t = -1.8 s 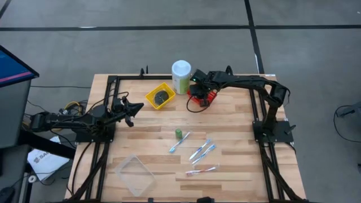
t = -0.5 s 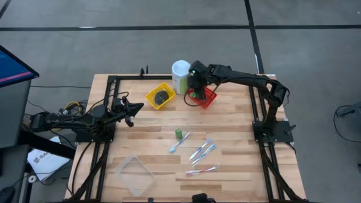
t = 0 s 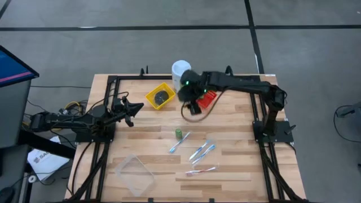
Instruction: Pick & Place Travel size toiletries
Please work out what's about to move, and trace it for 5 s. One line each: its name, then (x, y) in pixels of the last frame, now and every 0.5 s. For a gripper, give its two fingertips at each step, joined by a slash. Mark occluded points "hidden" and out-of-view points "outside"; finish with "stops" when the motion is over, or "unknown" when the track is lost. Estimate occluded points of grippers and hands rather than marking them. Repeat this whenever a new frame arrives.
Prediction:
small green bottle: (179, 134) (179, 134) hidden (180, 135) (181, 132) (182, 127) hidden hidden hidden hidden (204, 97)
robot's right gripper: (183, 107)/(180, 99) (182, 132)/(177, 123) (183, 137)/(177, 129) (180, 134)/(177, 128) (179, 132)/(177, 130) (184, 112)/(183, 109) (206, 81)/(207, 79) (207, 88)/(209, 86) (207, 93)/(209, 91) (204, 95)/(206, 93) (204, 95)/(206, 93)

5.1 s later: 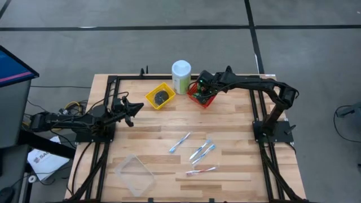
robot's left gripper: (144, 104)/(144, 104) (144, 104)/(144, 104) (144, 104)/(144, 104) (144, 104)/(144, 104) (142, 101)/(142, 101) (138, 99)/(138, 99) (134, 95)/(134, 95) (153, 92)/(153, 92) (175, 91)/(175, 100) (179, 110)/(182, 118) (184, 130)/(188, 136)
robot's right gripper: (204, 95)/(206, 93) (203, 96)/(207, 92) (201, 80)/(205, 74) (246, 89)/(246, 84) (252, 102)/(252, 100) (231, 116)/(231, 116) (227, 124)/(227, 124) stops

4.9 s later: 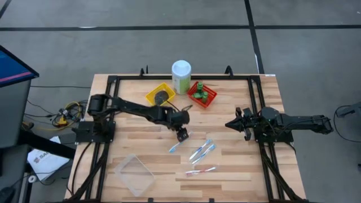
blue wrapped toothbrush: (180, 143) (179, 142) (178, 142) (163, 145) (141, 161) (134, 172) (137, 173) stops
robot's left gripper: (183, 126)/(187, 132) (182, 133)/(186, 140) (180, 136)/(181, 138) (171, 140)/(171, 140) (141, 166)/(141, 167) (140, 177)/(140, 178) (142, 176)/(140, 180) (163, 144)/(162, 154) (189, 125)/(191, 134) (197, 128)/(200, 135) (200, 129)/(204, 135)

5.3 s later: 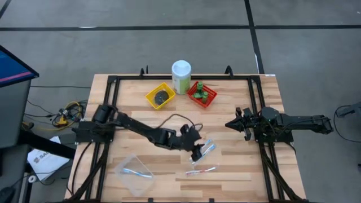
blue wrapped toothbrush: (200, 149) (200, 149) (198, 148) (191, 149) (180, 153) (156, 165) (137, 170) (134, 176) stops
robot's left gripper: (202, 138)/(205, 144) (199, 141)/(203, 148) (192, 144)/(195, 152) (188, 146)/(189, 149) (185, 147)/(185, 147) (148, 163)/(148, 164) (129, 167)/(129, 168) (127, 174)/(127, 175) (128, 175)/(128, 176) (129, 175)/(127, 178) (146, 169)/(143, 177)

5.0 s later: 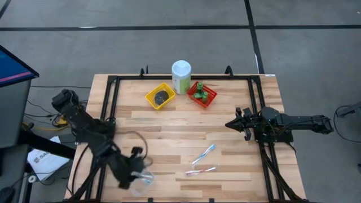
blue wrapped toothbrush: (204, 155) (204, 155) (204, 155) (204, 155) (204, 155) (203, 155) (200, 147) (199, 144) (198, 142) (196, 142) (190, 142)
red wrapped toothbrush: (201, 171) (201, 171) (201, 171) (201, 171) (201, 171) (201, 171) hidden hidden (186, 149) (184, 149) (177, 150)
robot's left gripper: (146, 169)/(143, 177) (180, 141)/(181, 149) (195, 149)/(197, 157) (208, 158)/(208, 167) (207, 166)/(206, 174) (206, 163)/(205, 171) (199, 151)/(199, 158) (186, 142)/(188, 149) (195, 136)/(197, 143) (193, 142)/(193, 148) (183, 143)/(183, 149)

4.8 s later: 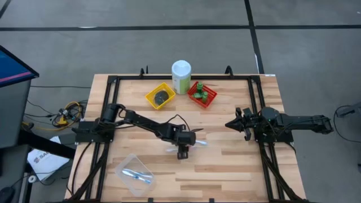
blue wrapped toothbrush: (193, 142) (184, 142) (184, 142) (184, 142) (184, 141) (184, 140) (177, 141) (156, 156) (139, 170) (137, 173) (138, 174)
red wrapped toothbrush: (180, 149) (173, 151) stops
robot's left gripper: (187, 142)/(188, 148) (178, 141)/(179, 148) (177, 132)/(179, 139) (176, 134)/(177, 141) (178, 137)/(179, 144) (178, 138)/(178, 140) (177, 140)/(177, 141) (145, 153)/(145, 154) (127, 170)/(126, 170) (129, 171)/(129, 172) (132, 166)/(131, 170)

